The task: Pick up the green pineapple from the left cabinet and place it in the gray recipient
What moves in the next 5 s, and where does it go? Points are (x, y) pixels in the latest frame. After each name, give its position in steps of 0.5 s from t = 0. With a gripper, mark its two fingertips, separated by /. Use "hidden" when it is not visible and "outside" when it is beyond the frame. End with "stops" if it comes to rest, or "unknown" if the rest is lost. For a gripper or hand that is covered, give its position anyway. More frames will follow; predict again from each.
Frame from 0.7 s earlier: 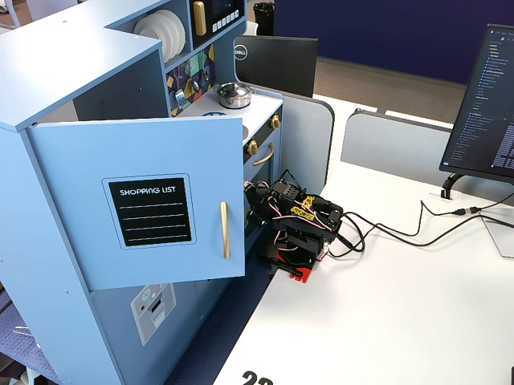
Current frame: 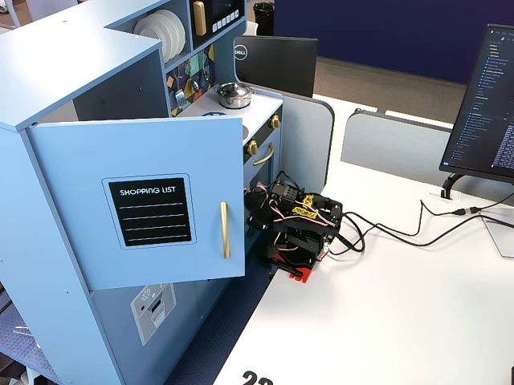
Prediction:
green toy pineapple: hidden hidden hidden hidden hidden hidden hidden (217, 119) (185, 107) hidden hidden
black robot gripper: (222, 229)/(225, 225) (211, 219)/(218, 210) (201, 210)/(210, 194) (185, 215)/(196, 198) (169, 220)/(181, 201) (167, 217)/(173, 206) (204, 181)/(211, 171) (207, 127)/(216, 118) (178, 120)/(190, 112) (199, 147)/(209, 135) (221, 175)/(229, 159)

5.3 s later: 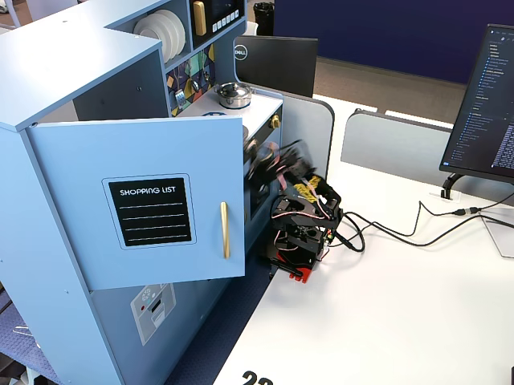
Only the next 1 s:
black robot gripper: (234, 191)/(240, 172) (223, 221)/(227, 214) (225, 224)/(229, 221)

